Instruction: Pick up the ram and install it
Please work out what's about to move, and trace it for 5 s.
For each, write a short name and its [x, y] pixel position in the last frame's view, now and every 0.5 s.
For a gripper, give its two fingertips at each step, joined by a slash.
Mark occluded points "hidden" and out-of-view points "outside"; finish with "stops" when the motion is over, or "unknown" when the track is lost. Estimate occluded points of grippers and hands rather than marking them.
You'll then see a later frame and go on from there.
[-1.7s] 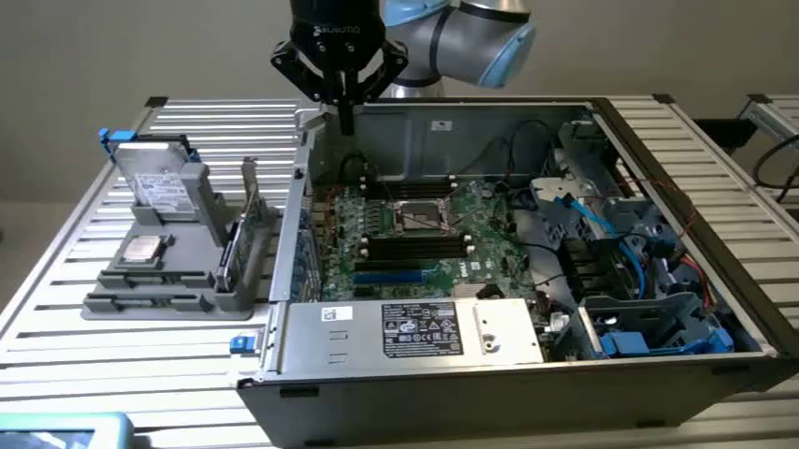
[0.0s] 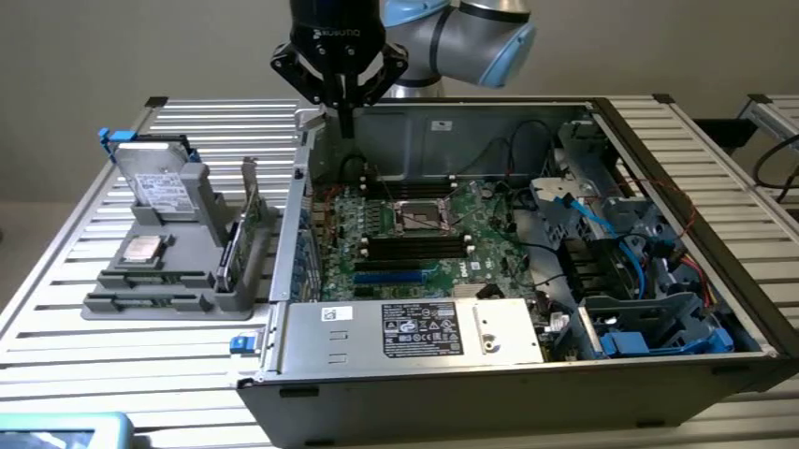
gripper: [348, 134]/[348, 134] [346, 138]/[346, 138] [333, 140]/[332, 140] [316, 143]/[315, 143] [298, 147]/[297, 147] [278, 152]/[278, 152] [263, 159]/[263, 159] [251, 168]/[250, 168] [242, 178]/[241, 178] [236, 188]/[235, 188] [230, 195]/[229, 195]

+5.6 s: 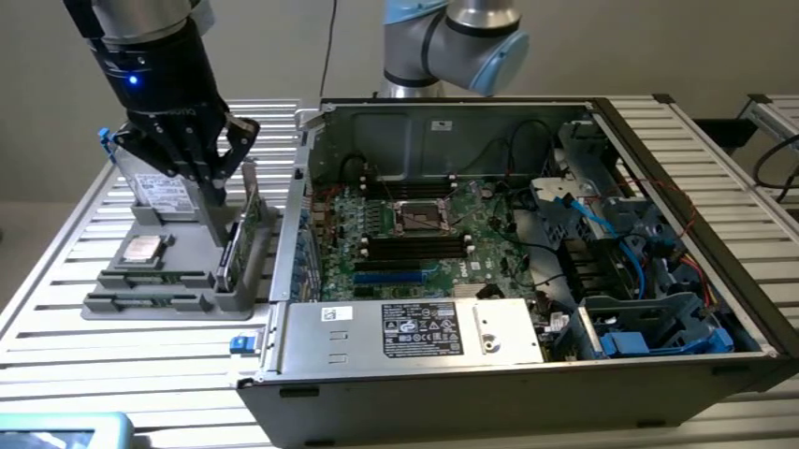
gripper: [218, 202]/[217, 202] [198, 208]/[197, 208] [179, 215]/[179, 215] [161, 220]/[160, 220] [147, 223]/[146, 223] [140, 224]/[139, 224] [131, 224]/[130, 224] stops

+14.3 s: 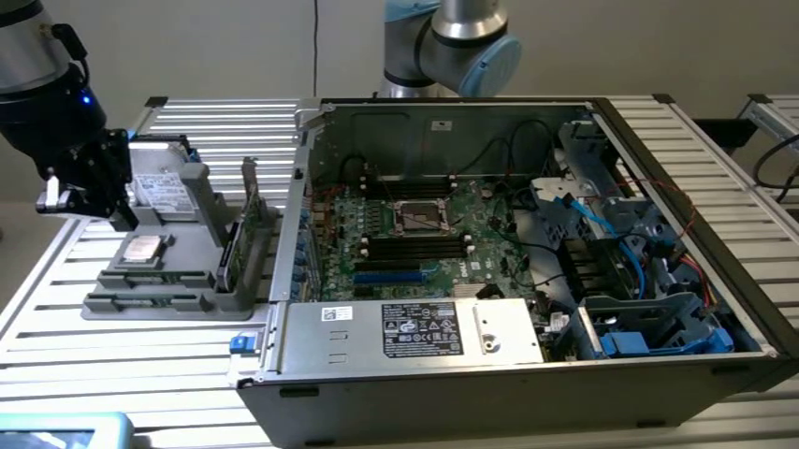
gripper: [128, 228]/[128, 229] [128, 228]/[128, 229] [130, 225]/[126, 232] [133, 221]/[123, 240] [136, 224]/[125, 245] [137, 227]/[125, 248] [136, 230]/[124, 252] [135, 233]/[123, 254] [135, 236]/[124, 257] [138, 240]/[126, 261] [141, 244]/[129, 266]

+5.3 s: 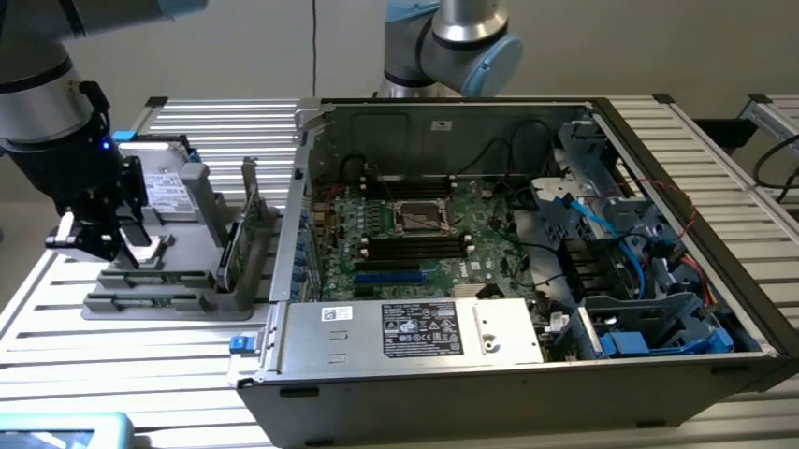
gripper: [143, 247]/[131, 268] [149, 251]/[138, 272] [151, 257]/[140, 279] [155, 263]/[144, 284] [158, 268]/[147, 290] [160, 275]/[149, 297] [161, 279]/[151, 301] [161, 283]/[151, 305] [163, 286]/[152, 308] stops

